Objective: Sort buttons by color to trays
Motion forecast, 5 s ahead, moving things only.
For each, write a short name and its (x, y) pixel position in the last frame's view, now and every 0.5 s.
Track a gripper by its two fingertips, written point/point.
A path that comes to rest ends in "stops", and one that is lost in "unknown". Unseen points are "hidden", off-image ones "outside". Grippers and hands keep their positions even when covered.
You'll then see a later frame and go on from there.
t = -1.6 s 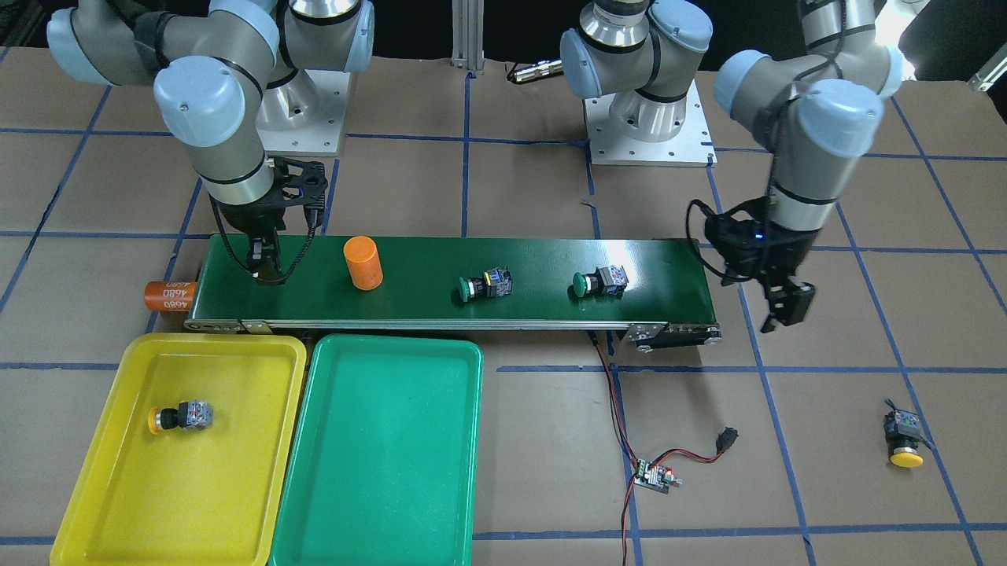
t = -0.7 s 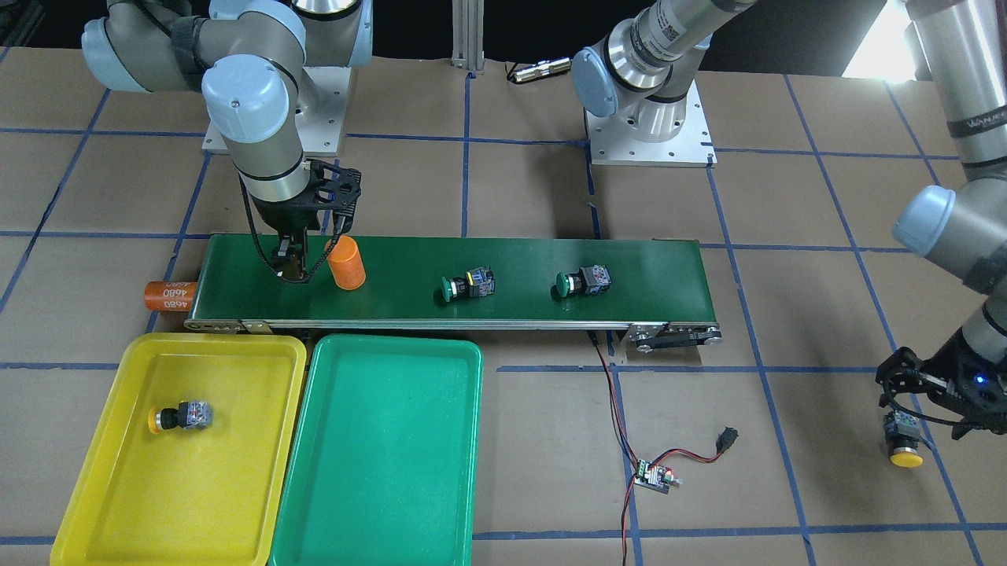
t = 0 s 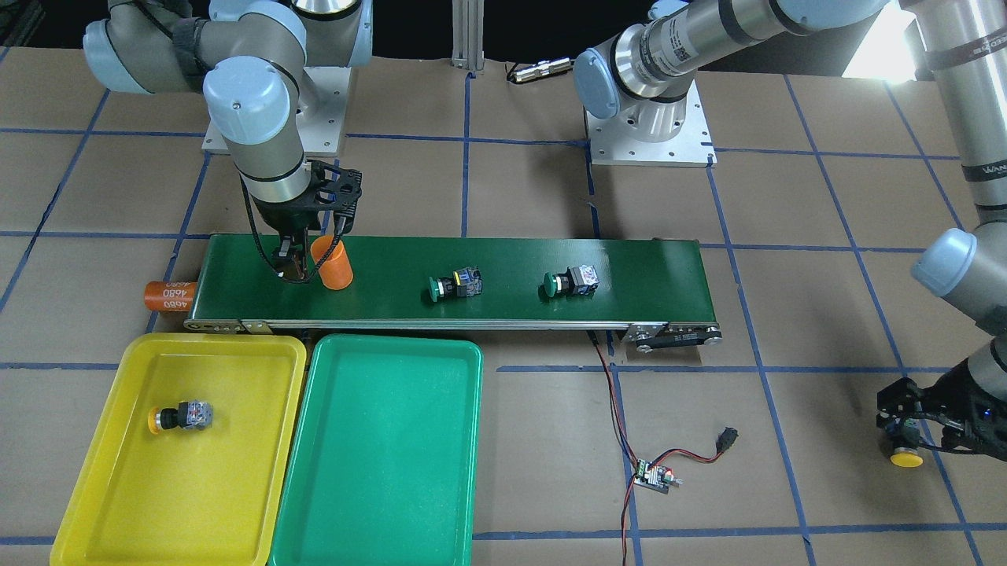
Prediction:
orange cylinder: (332, 263) (322, 263) (311, 263) (299, 262) (285, 261) (271, 261) (261, 261) (251, 261) (241, 261) (230, 260) (218, 259)
green push button: (456, 285) (445, 285) (433, 285) (422, 285) (411, 285) (400, 285) (389, 284) (379, 283) (369, 283) (360, 283) (349, 283)
green push button: (571, 283) (560, 283) (549, 283) (539, 282) (529, 281) (518, 281) (507, 281) (497, 281) (487, 281) (478, 281) (467, 281)
yellow push button: (903, 437) (903, 432) (903, 427) (834, 378) (737, 310) (651, 280) (628, 279) (604, 279) (588, 278) (578, 278) (568, 278)
robot's left gripper: (934, 443)/(876, 422) (916, 435)/(874, 419) (913, 433)/(888, 422) (852, 376)/(829, 359) (754, 321)/(740, 300) (661, 289)/(657, 268) (622, 282)/(623, 258) (642, 291)/(638, 244) (723, 300)/(681, 252) (741, 258)/(673, 221) (695, 171)/(623, 162)
robot's right gripper: (315, 231)/(304, 279) (315, 232)/(303, 280) (315, 232)/(304, 280) (315, 232)/(304, 280) (318, 232)/(307, 280) (320, 238)/(310, 286) (321, 245)/(311, 293) (325, 252)/(316, 300) stops

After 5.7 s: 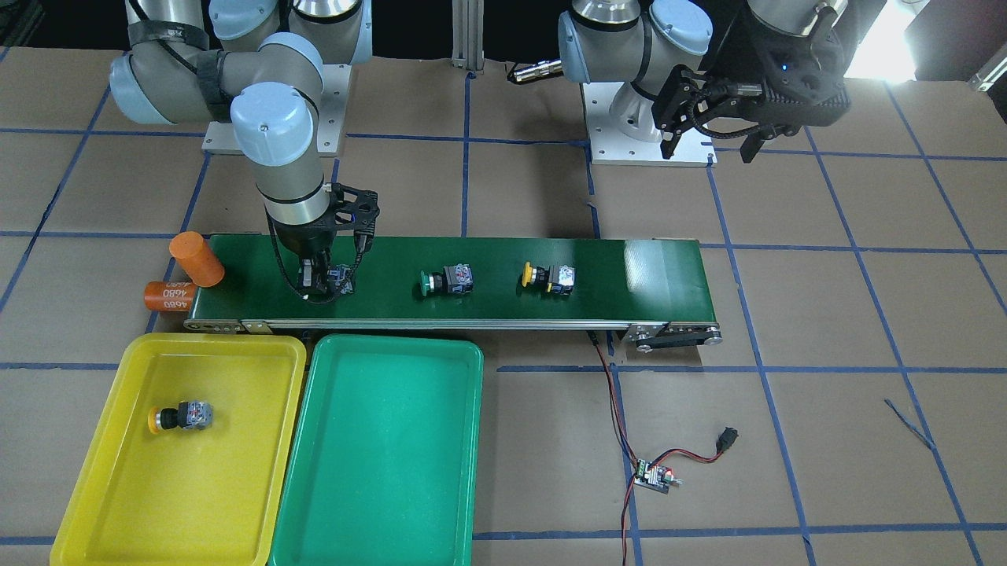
orange cylinder: (197, 258) hidden hidden hidden hidden (175, 233) stops
green push button: (327, 281) (339, 326) (350, 370) (360, 409) stops
green push button: (447, 281) (436, 281) (426, 280) (415, 280) (404, 280) (392, 280) (382, 280) (372, 280) (360, 280) (347, 280) (335, 280)
yellow push button: (548, 278) (538, 278) (528, 278) (518, 278) (507, 278) (496, 278) (487, 278) (478, 278) (464, 278) (452, 278) (440, 278)
robot's left gripper: (739, 158)/(666, 153) (756, 173)/(679, 169) (774, 147)/(696, 146) (759, 144)/(683, 141) (764, 158)/(687, 155) (765, 161)/(688, 159) (766, 165)/(689, 162) (765, 165)/(688, 163) (767, 166)/(689, 163) (774, 163)/(695, 161) (772, 171)/(695, 170)
robot's right gripper: (328, 273)/(325, 293) (326, 313)/(323, 330) (353, 377)/(352, 396) (357, 363)/(357, 409) (326, 303)/(323, 357) (282, 258)/(271, 307) (288, 260)/(276, 307) (290, 259)/(278, 306) (291, 259)/(281, 306) (297, 258)/(287, 304) (310, 256)/(303, 302)

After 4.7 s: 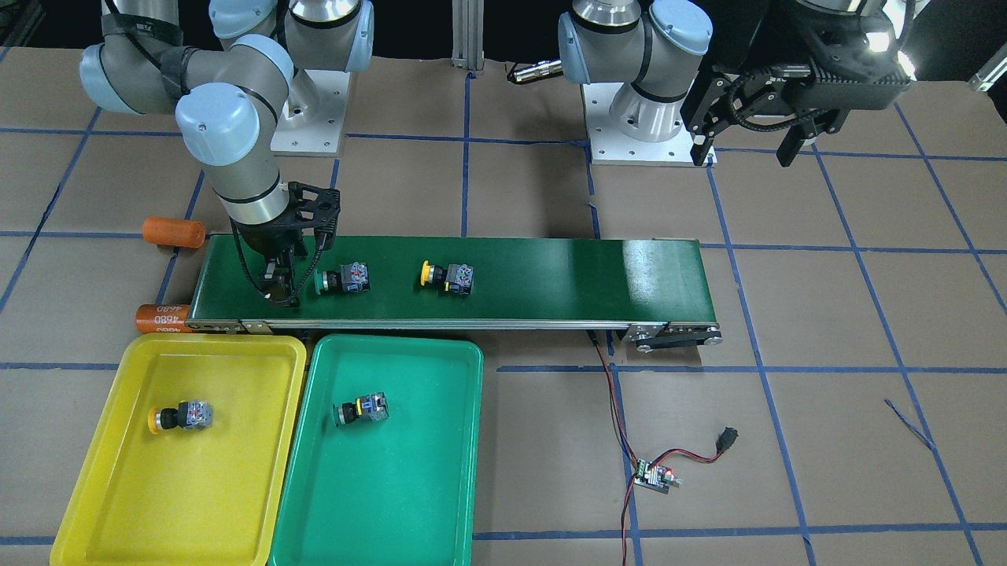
green push button: (341, 280) (330, 279) (318, 279) (311, 282) (328, 315) (359, 365) (365, 366) stops
yellow push button: (447, 278) (435, 278) (422, 277) (411, 277) (399, 277) (387, 277) hidden hidden hidden (338, 275) (325, 274)
robot's left gripper: (776, 163)/(697, 162) (768, 182)/(692, 181) (770, 194)/(693, 191) (763, 196)/(687, 193) (771, 198)/(694, 196) (781, 169)/(702, 169) (779, 173)/(701, 174) (779, 177)/(701, 177) stops
robot's right gripper: (303, 256)/(295, 303) (316, 256)/(309, 302) (318, 259)/(311, 304) (316, 278)/(313, 300) (316, 307)/(313, 328) (359, 365)/(361, 388) (360, 355)/(362, 396) (322, 320)/(319, 376) (288, 263)/(275, 312) (293, 255)/(280, 302) (309, 251)/(299, 297)

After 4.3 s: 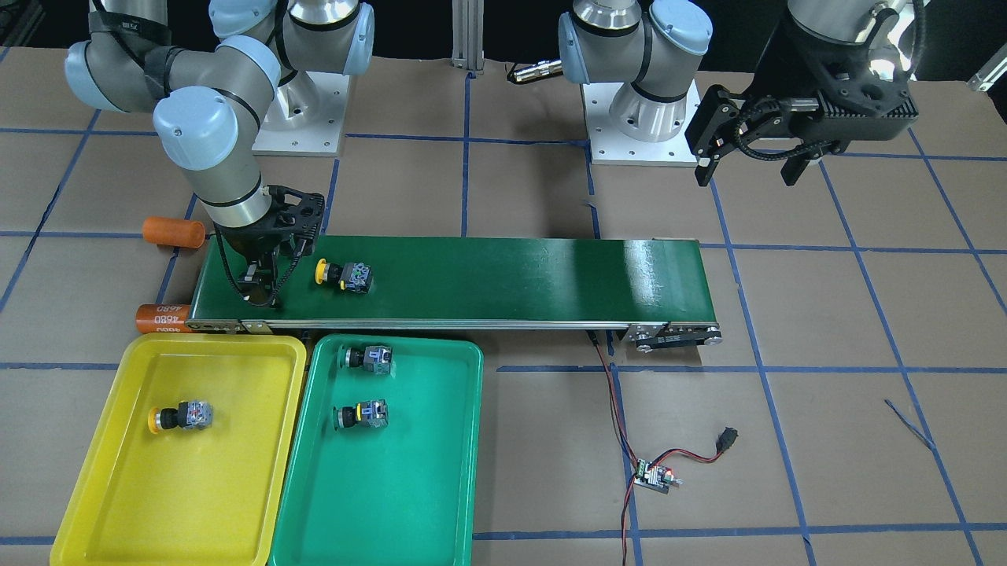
yellow push button: (343, 275) (330, 275) (318, 274) (306, 274) (285, 311) (248, 372) (223, 416) stops
robot's right gripper: (291, 257)/(278, 304) (297, 253)/(285, 300) (325, 249)/(316, 295) (322, 267)/(317, 300) (302, 311)/(298, 334) (250, 392)/(244, 418) (224, 389)/(210, 434) (213, 343)/(196, 404) (207, 220)/(195, 286) (210, 129)/(200, 192) (223, 125)/(192, 187)

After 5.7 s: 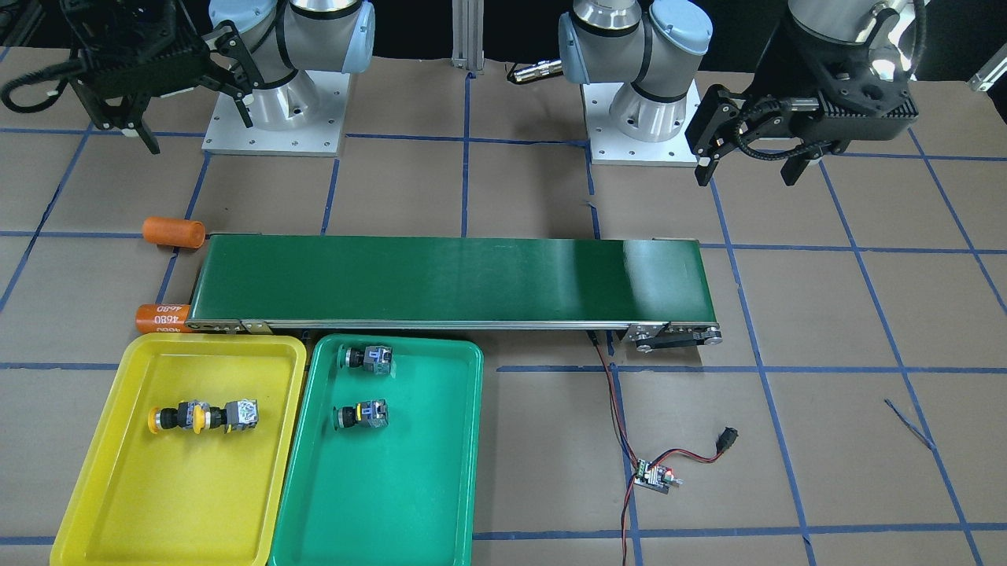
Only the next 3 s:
robot's right gripper: (246, 125)/(162, 150) (263, 128)/(182, 129) (261, 128)/(181, 124) (256, 126)/(176, 122) (253, 141)/(173, 136) (249, 182)/(167, 177) (242, 198)/(159, 193)

